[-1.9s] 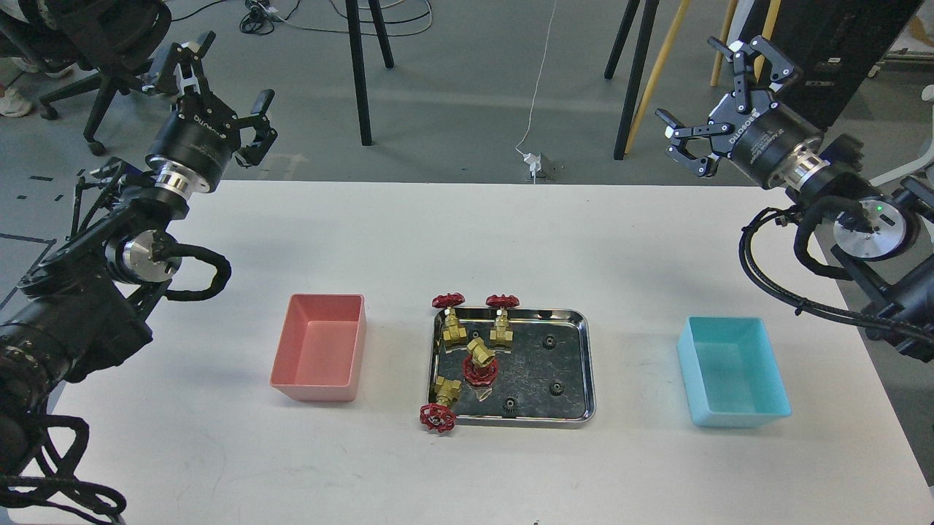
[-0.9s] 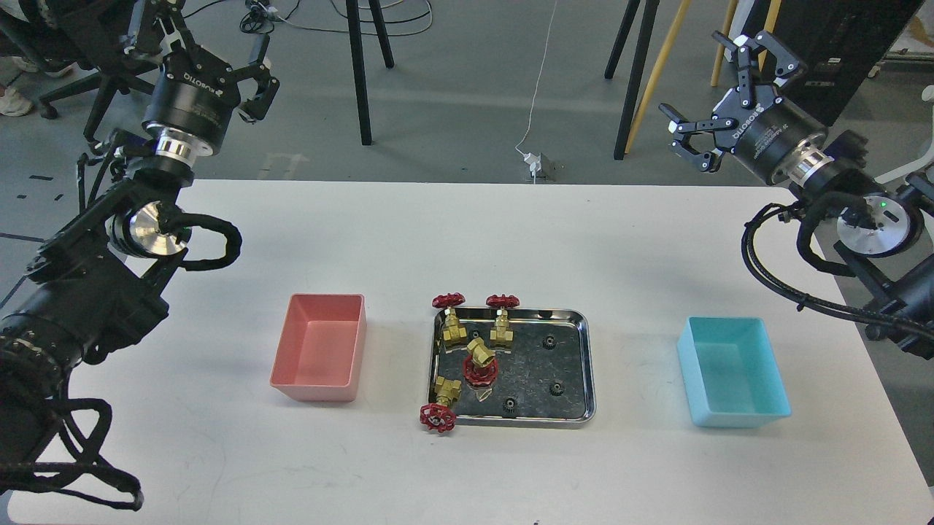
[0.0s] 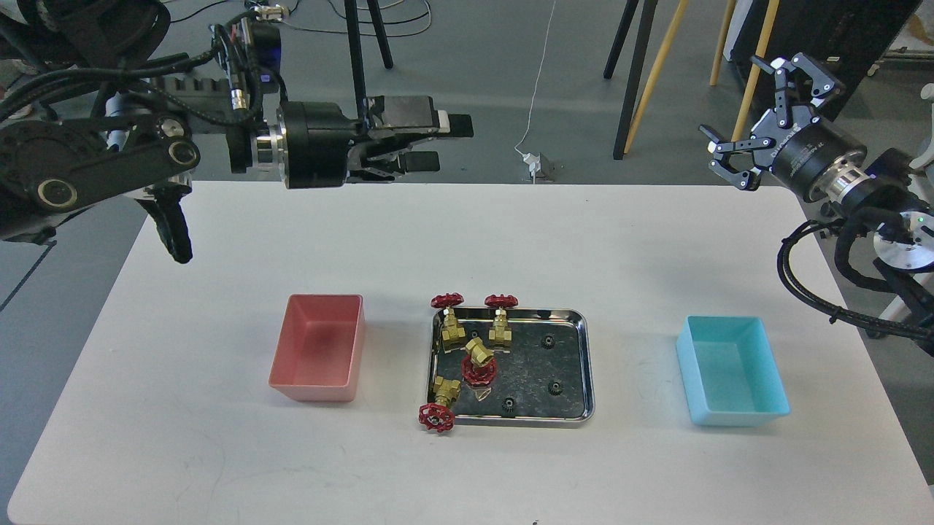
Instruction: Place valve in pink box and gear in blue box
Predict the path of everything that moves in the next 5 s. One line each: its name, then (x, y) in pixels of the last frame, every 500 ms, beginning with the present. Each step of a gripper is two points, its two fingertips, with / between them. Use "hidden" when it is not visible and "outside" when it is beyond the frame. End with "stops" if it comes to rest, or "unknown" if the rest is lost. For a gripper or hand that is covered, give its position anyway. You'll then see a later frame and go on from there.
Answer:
robot's left gripper: (457, 129)/(427, 163) (463, 266)/(423, 273) (466, 319)/(424, 318) (463, 336)/(419, 317) (477, 316)/(437, 288) (471, 344)/(436, 308) (473, 349)/(428, 343) (473, 344)/(426, 344) (471, 367)/(423, 353) (474, 351)/(429, 331) (466, 341)/(422, 323)
robot's right gripper: (748, 61)/(700, 123) (774, 55)/(724, 117) (821, 69)/(766, 128) (872, 112)/(816, 166) (848, 138)/(795, 188) (794, 123)/(743, 172) (799, 113)/(748, 164) (821, 100)/(771, 154) (854, 113)/(800, 166) (864, 123)/(811, 174) (853, 122)/(800, 173)

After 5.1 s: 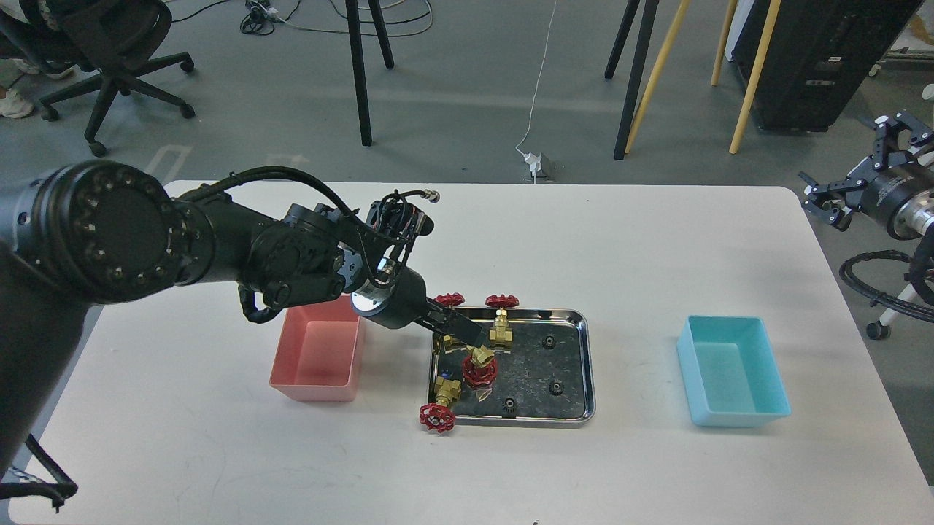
robot's left gripper: (468, 341)/(423, 323) (490, 335)/(444, 319) (495, 339)/(449, 321) (484, 339)/(443, 312) (501, 338)/(460, 311) (470, 370)/(450, 320) (459, 375)/(452, 318) (454, 368)/(446, 312) (452, 386)/(447, 329) (455, 377)/(452, 320) (463, 379)/(458, 323)
robot's right gripper: (851, 121)/(798, 172) (814, 97)/(763, 150) (716, 20)/(672, 83) (733, 49)/(689, 108) (731, 57)/(688, 116) (746, 69)/(702, 127) (753, 87)/(710, 143) (749, 87)/(706, 144) (747, 96)/(706, 151) (748, 101)/(706, 156) (747, 104)/(706, 158)

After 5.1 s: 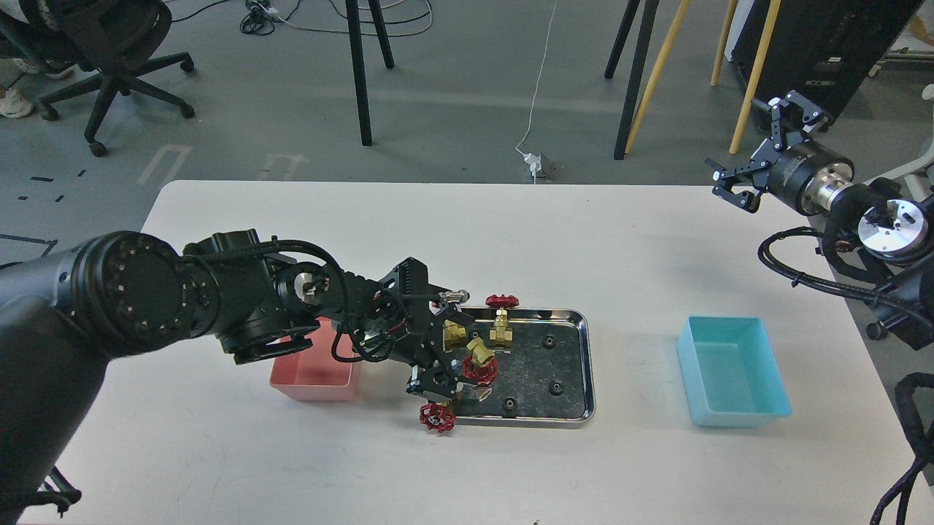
brass valve with red handwheel: (480, 362) (480, 362) (480, 362) (480, 362) (480, 361) (480, 359) (481, 358) (482, 355) (490, 354) (505, 369) (506, 359)
robot's left gripper: (465, 380)/(461, 327) (475, 373)/(473, 331) (480, 367)/(477, 333) (477, 366)/(475, 333) (471, 369)/(470, 331) (472, 364)/(471, 336) (473, 360)/(472, 341) (474, 355)/(474, 338) (484, 351)/(484, 335) (500, 370)/(500, 353) (515, 378)/(516, 360)

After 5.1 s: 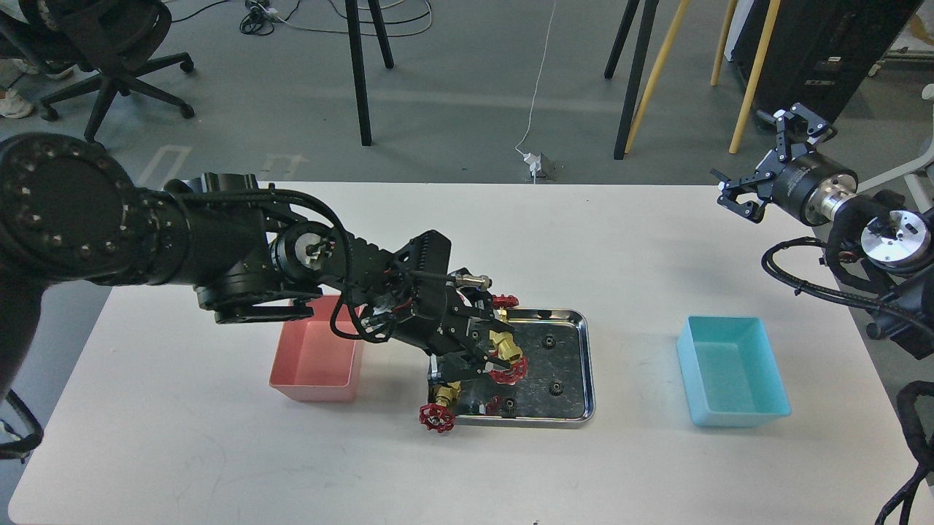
brass valve with red handwheel: (506, 357) (447, 291) (388, 275) (341, 305) (319, 313) (319, 336) (326, 371) stops
robot's left gripper: (502, 360)/(504, 342) (443, 284)/(443, 266) (365, 263)/(362, 245) (334, 311)/(331, 294) (302, 316)/(299, 300) (308, 331)/(296, 285) (351, 242)/(327, 195) (410, 84)/(381, 101) (430, 14)/(435, 70) (412, 16)/(422, 72) (415, 24)/(425, 79)
robot's right gripper: (753, 116)/(711, 170) (751, 117)/(709, 170) (755, 115)/(714, 169) (755, 117)/(713, 170) (755, 116)/(714, 170) (753, 116)/(712, 169) (755, 112)/(714, 166) (772, 93)/(740, 156) (698, 115)/(724, 166) (625, 151)/(678, 165) (550, 263)/(604, 255)

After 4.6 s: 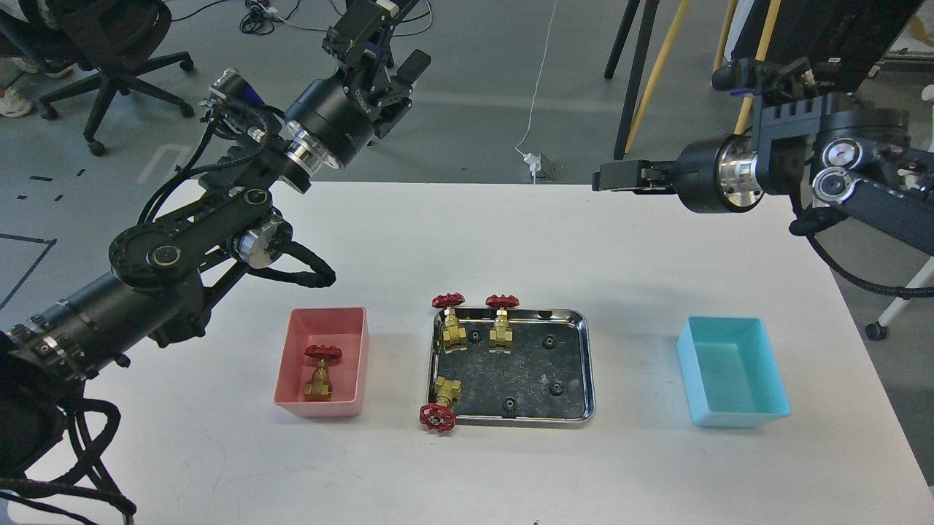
robot's left gripper: (410, 15)/(420, 72) (415, 30)/(425, 84) (414, 31)/(424, 86) (427, 32)/(437, 87) (441, 38)/(452, 93) (439, 44)/(449, 98) (438, 51)/(449, 105) (433, 55)/(444, 108) (434, 63)/(446, 116) stops
robot's right gripper: (599, 172)/(654, 178) (549, 264)/(603, 255) (684, 74)/(717, 123) (654, 2)/(642, 79) outside/(649, 57) (615, 100)/(659, 144) (602, 266)/(662, 265) (549, 345)/(601, 318) (564, 373)/(598, 351) (548, 383)/(581, 363) (541, 390)/(573, 372)

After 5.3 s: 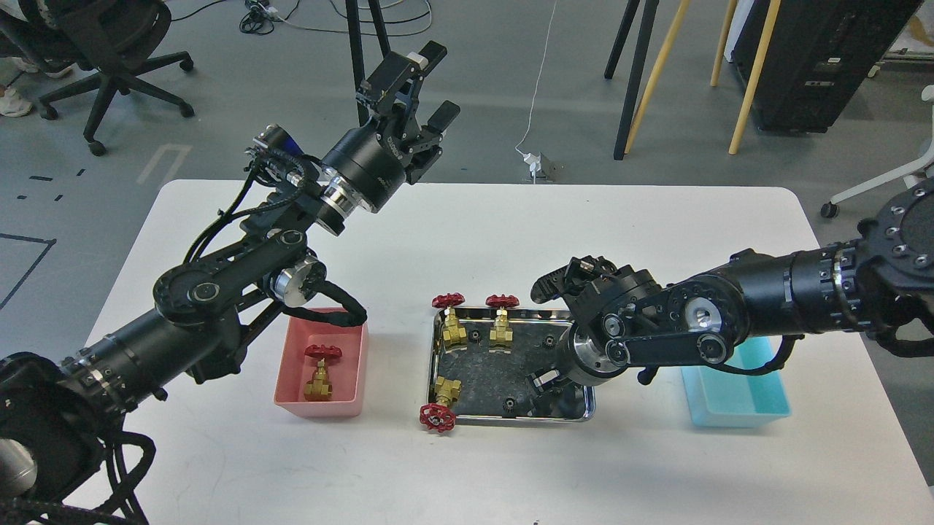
small black gear: hidden hidden hidden hidden hidden hidden hidden (543, 298) (611, 270) (751, 277) (741, 314)
robot's right gripper: (537, 385)/(570, 368) (533, 389)/(565, 374) (529, 394)/(560, 380) (531, 394)/(558, 382) (535, 392)/(558, 381) (541, 389)/(557, 381) (546, 387)/(557, 382) (535, 360)/(546, 356) (627, 240)/(639, 239) (753, 274)/(768, 274) (737, 320)/(763, 321)

